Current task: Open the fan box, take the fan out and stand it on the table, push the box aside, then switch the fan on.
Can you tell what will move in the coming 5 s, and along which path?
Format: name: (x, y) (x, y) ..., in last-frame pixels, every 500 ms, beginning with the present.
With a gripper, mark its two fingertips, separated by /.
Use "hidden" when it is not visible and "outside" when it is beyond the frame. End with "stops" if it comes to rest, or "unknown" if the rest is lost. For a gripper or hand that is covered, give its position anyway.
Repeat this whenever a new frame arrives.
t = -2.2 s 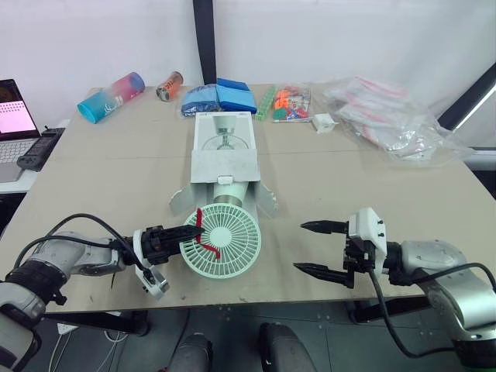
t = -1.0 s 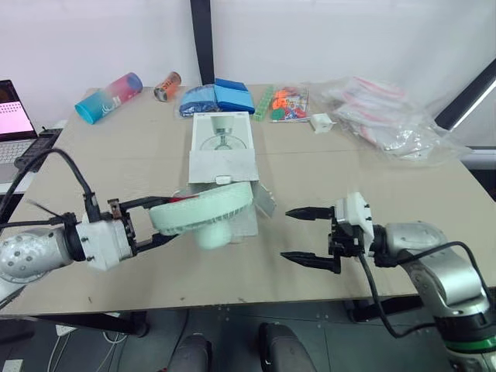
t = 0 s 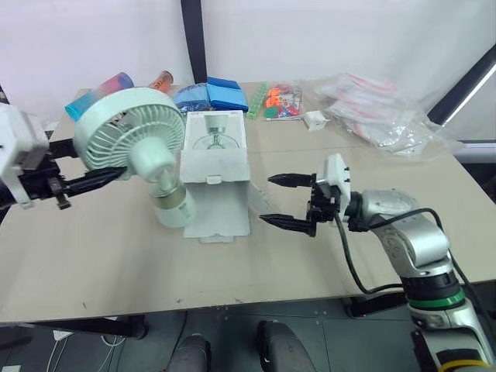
mint green desk fan: (139, 149) (87, 145) (71, 149) (79, 157) stops
white cardboard fan box: (215, 167) (215, 167) (215, 167) (215, 167) (215, 167) (215, 167) (215, 166) (215, 165) (219, 165) (240, 169) (261, 174)
left gripper: (110, 144)/(128, 169) (55, 136)/(74, 161) (40, 141)/(62, 165) (53, 153)/(78, 177) (66, 192)/(92, 215) (78, 237)/(105, 259) (105, 237)/(130, 260) (131, 236)/(156, 261) (153, 236)/(177, 262) (155, 239)/(178, 265) (157, 243)/(179, 269)
right gripper: (267, 179)/(259, 216) (261, 175)/(251, 210) (259, 175)/(248, 209) (259, 178)/(249, 212) (261, 177)/(248, 209) (262, 174)/(248, 205) (251, 175)/(242, 197) (240, 176)/(236, 189) (237, 177)/(236, 183) (261, 179)/(260, 186) (285, 181)/(284, 188)

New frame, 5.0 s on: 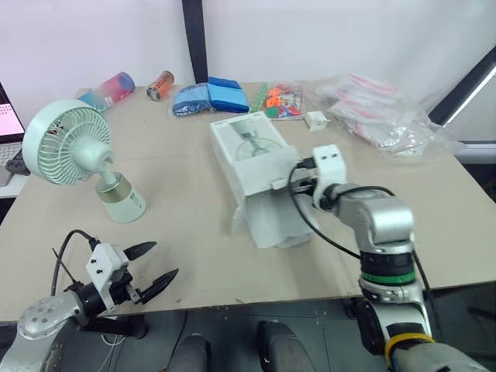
mint green desk fan: (81, 158) (81, 158) (81, 158) (81, 158) (81, 158) (81, 158) (81, 158) (81, 158) (84, 159) (113, 155) (156, 146)
white cardboard fan box: (261, 174) (353, 168) (329, 163) stops
left gripper: (157, 243)/(179, 269) (167, 236)/(187, 263) (166, 242)/(185, 268) (140, 236)/(164, 260) (114, 231)/(142, 253) (63, 213)/(99, 232) (42, 168)/(78, 190) (37, 150)/(71, 173) (48, 156)/(73, 171) (84, 153)/(106, 166) (129, 142)/(150, 156)
right gripper: (285, 181)/(284, 188) (364, 181)/(363, 188) (353, 165)/(344, 190) (304, 162)/(293, 192) (254, 160)/(242, 195) (229, 163)/(216, 200) (227, 162)/(213, 198) (227, 164)/(213, 201) (227, 165)/(212, 202) (222, 160)/(204, 193) (216, 150)/(195, 178)

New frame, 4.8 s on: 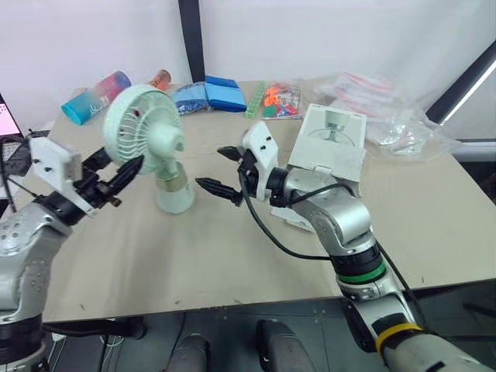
mint green desk fan: (150, 146) (166, 147) (181, 148) (196, 149) (197, 150) (197, 150) (198, 151) (211, 155) (220, 185) (223, 205) (225, 214)
left gripper: (122, 142)/(144, 156) (139, 143)/(159, 157) (156, 143)/(175, 158) (172, 144)/(190, 159) (171, 146)/(192, 162) (170, 149)/(193, 164) (167, 152)/(194, 170) (131, 157)/(160, 175) (166, 193)/(174, 198) (193, 224)/(195, 227) (208, 243)/(209, 246)
right gripper: (216, 150)/(195, 179) (216, 149)/(196, 176) (216, 148)/(198, 172) (215, 147)/(200, 169) (214, 151)/(201, 168) (212, 155)/(203, 167) (210, 158)/(204, 166) (224, 163)/(220, 171) (232, 192)/(229, 203) (233, 210)/(231, 222) (235, 218)/(233, 230)

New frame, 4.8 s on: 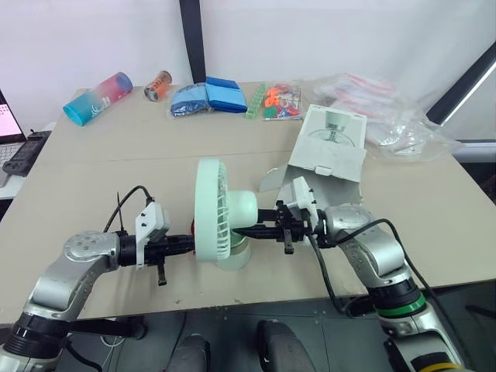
mint green desk fan: (223, 214) (228, 214) (231, 214) (232, 214) (233, 215) (233, 215) (234, 215) (237, 215) (246, 215) (245, 213) (250, 217)
left gripper: (205, 241)/(206, 244) (212, 245)/(213, 248) (216, 244)/(217, 247) (217, 244)/(218, 247) (218, 244)/(219, 247) (219, 244)/(219, 247) (219, 244)/(220, 247) (214, 240)/(215, 243) (186, 226)/(188, 228) (197, 232)/(198, 235) (228, 247)/(229, 250)
right gripper: (233, 218)/(232, 230) (237, 218)/(236, 230) (240, 218)/(239, 231) (241, 218)/(239, 231) (241, 218)/(240, 232) (242, 219)/(240, 232) (243, 219)/(241, 232) (245, 219)/(244, 232) (255, 221)/(253, 232) (254, 219)/(252, 229) (258, 222)/(256, 234)

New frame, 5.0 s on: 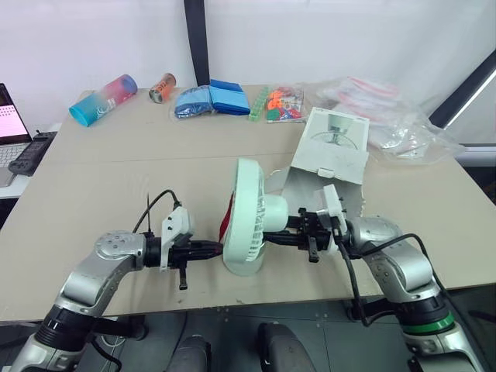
mint green desk fan: (250, 217) (253, 217) (253, 217) (253, 217) (254, 218) (255, 219) (255, 219) (258, 214) (256, 192) (231, 166) (203, 150)
left gripper: (228, 247)/(229, 250) (230, 250)/(231, 253) (231, 248)/(232, 251) (233, 246)/(233, 249) (233, 246)/(234, 249) (234, 246)/(235, 250) (234, 246)/(235, 250) (209, 239)/(210, 242) (193, 235)/(194, 238) stops
right gripper: (258, 222)/(256, 234) (261, 223)/(259, 235) (261, 223)/(259, 235) (261, 223)/(258, 235) (262, 224)/(260, 236) (263, 225)/(261, 236) (263, 225)/(261, 236) (268, 222)/(265, 232) (267, 204)/(263, 213) (244, 178)/(239, 187) (218, 157)/(211, 169)

